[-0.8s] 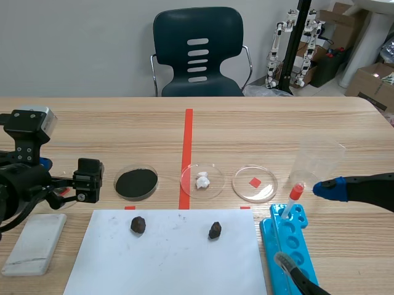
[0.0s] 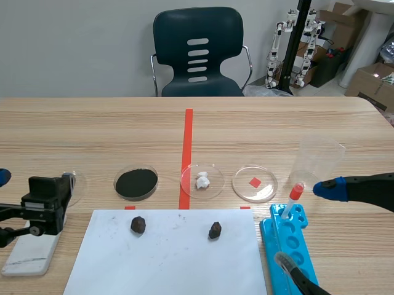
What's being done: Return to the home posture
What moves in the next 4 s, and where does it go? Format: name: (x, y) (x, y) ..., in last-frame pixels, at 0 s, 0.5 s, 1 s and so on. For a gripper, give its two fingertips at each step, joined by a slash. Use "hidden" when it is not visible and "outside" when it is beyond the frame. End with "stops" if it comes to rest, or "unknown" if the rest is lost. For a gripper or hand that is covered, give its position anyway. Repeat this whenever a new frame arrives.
robot's left gripper: (9, 176)/(64, 178) (3, 186)/(69, 200) (12, 196)/(81, 217) (31, 199)/(96, 229) stops

